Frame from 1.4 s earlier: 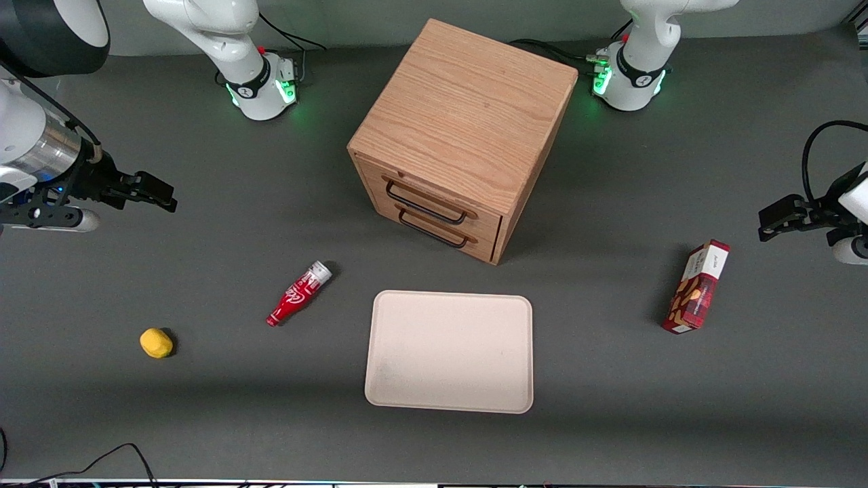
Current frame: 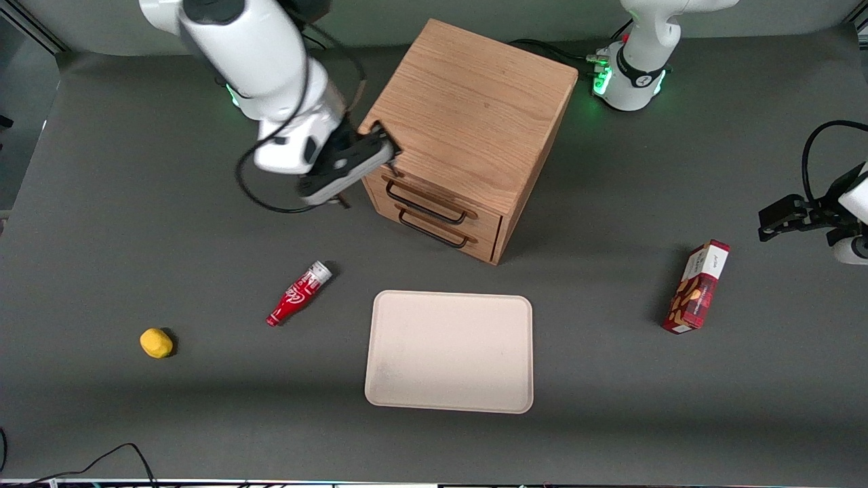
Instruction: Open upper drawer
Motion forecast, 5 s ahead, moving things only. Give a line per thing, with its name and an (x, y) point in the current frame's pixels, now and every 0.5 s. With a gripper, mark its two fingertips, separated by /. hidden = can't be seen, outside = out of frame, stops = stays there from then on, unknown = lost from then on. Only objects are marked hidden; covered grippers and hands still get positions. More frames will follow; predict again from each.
wooden upper drawer with black handle: (454, 146) (454, 146) (454, 146) (454, 146) (449, 155) (442, 167) (427, 192) (410, 217) (399, 232) (395, 240) (393, 244)
gripper: (349, 203)/(394, 174) (381, 221)/(413, 184) (398, 233)/(417, 193) (398, 239)/(415, 199) (402, 249)/(417, 209) (393, 262)/(409, 223) (356, 300)/(375, 260) (337, 321)/(358, 280) (318, 336)/(340, 294) (297, 353)/(322, 311) (246, 365)/(280, 320)

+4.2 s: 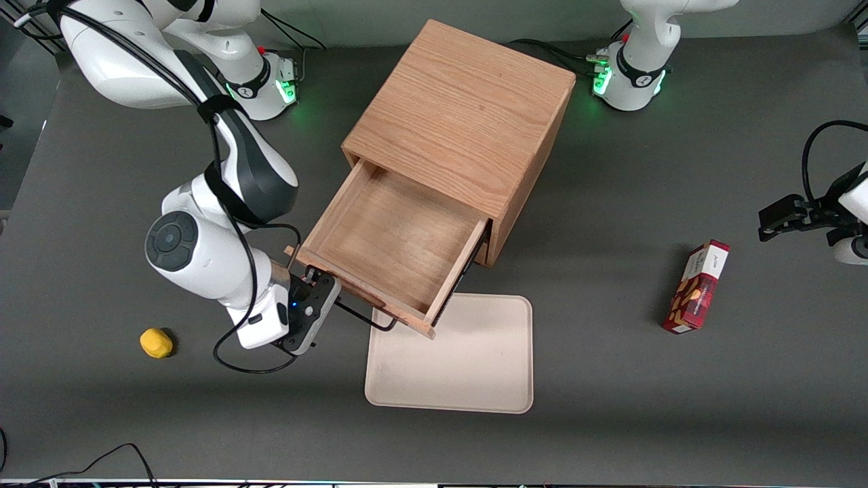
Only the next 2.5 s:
gripper: (312, 342)/(335, 300) (292, 357)/(318, 314) (201, 357)/(241, 313) (159, 268)/(208, 240) (159, 268)/(208, 240) (153, 246)/(204, 226)

